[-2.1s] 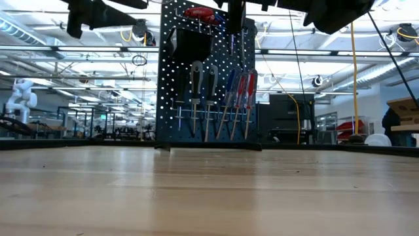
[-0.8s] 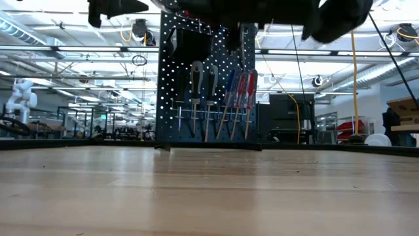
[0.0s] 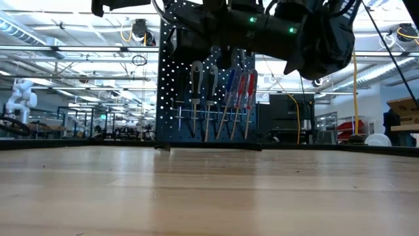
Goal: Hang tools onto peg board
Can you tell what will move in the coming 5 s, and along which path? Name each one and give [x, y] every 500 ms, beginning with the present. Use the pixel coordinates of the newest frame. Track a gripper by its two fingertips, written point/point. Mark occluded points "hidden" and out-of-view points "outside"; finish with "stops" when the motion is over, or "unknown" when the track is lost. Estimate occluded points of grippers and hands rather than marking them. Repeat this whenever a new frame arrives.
black coiled cable: [169, 8] [168, 11] [169, 12] [169, 14] [170, 15] [171, 14] [157, 6] [155, 1] [167, 4] [177, 10] [179, 12]
robot's right gripper: [176, 15]/[177, 16] [178, 21]/[178, 21] [177, 21]/[178, 22] [177, 24]/[177, 24] [179, 27]/[179, 28] [178, 27]/[179, 28] [178, 18]/[183, 25] [238, 2]/[246, 6] [288, 26]/[293, 30] [288, 37]/[293, 39] [287, 42]/[293, 44]

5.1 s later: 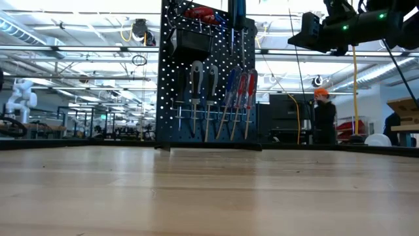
robot's right gripper: [287, 42]/[293, 44] [287, 42]/[293, 44] [284, 50]/[289, 51] [272, 55]/[274, 58] [255, 67]/[253, 70] [254, 67]/[252, 69] [259, 65]/[256, 69] [258, 68]/[255, 72] [258, 63]/[250, 72] [251, 60]/[243, 67] [257, 64]/[248, 77]

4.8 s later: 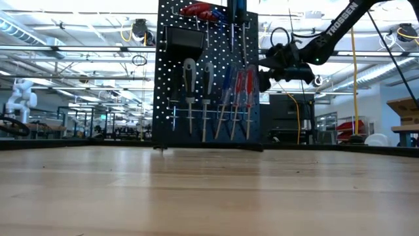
black pegboard with tools: [207, 72] [215, 71] stops
black coiled cable: hidden hidden hidden [167, 1] [168, 4] [168, 8] [168, 11] [168, 13] [172, 16] [172, 11] [174, 16]
robot's left gripper: outside outside outside outside outside outside outside outside outside/[169, 1] outside [168, 2]/[173, 4]
robot's right gripper: [255, 62]/[246, 72] [265, 72]/[255, 87] [266, 78]/[259, 92] [261, 77]/[257, 88] [265, 79]/[261, 90] stops

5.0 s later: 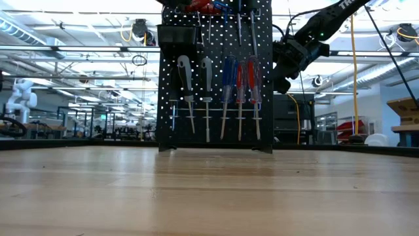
robot's left gripper: [167, 2]/[173, 4] [171, 3]/[175, 5] [168, 2]/[179, 6] [168, 3]/[180, 7] outside/[175, 4] [170, 5]/[180, 9] [169, 10]/[179, 14] [171, 10]/[180, 14] [173, 13]/[182, 18] [175, 12]/[182, 19] [175, 4]/[182, 11]
robot's right gripper: [267, 79]/[262, 91] [267, 79]/[263, 91] [267, 79]/[263, 91] [268, 79]/[263, 91] [267, 79]/[263, 91] [270, 82]/[267, 95] [277, 77]/[274, 91] [299, 44]/[292, 62] outside outside outside

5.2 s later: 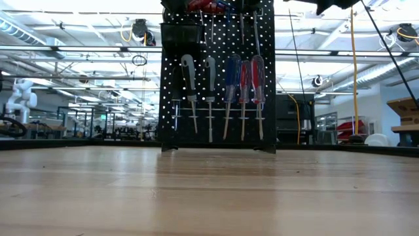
black coiled cable: [176, 19] [175, 18] [175, 19] [178, 19] [182, 19] [183, 20] [184, 21] [183, 24] stops
robot's left gripper: [174, 4]/[182, 11] [175, 5]/[182, 13] [176, 4]/[182, 12] [177, 4]/[183, 11] [177, 3]/[183, 11] outside/[186, 7] outside/[187, 6] outside/[187, 4] outside outside outside
robot's right gripper: outside outside outside outside outside outside [190, 3]/[190, 3] [189, 14]/[189, 14] outside outside outside

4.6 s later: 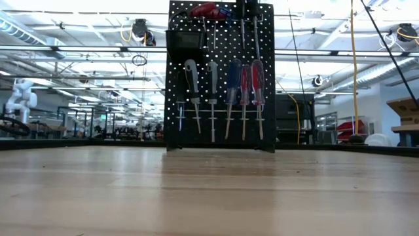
robot's left gripper: outside outside [134, 0]/outside [127, 34]/[124, 23] [121, 58]/[118, 48] [117, 75]/[113, 67] [118, 59]/[115, 51] [108, 54]/[105, 45] [104, 62]/[98, 55] stops
robot's right gripper: outside outside [331, 21]/[331, 21] [339, 47]/[339, 48] [340, 69]/[340, 69] [340, 65]/[340, 65] [347, 63]/[347, 63] [351, 62]/[351, 62] stops

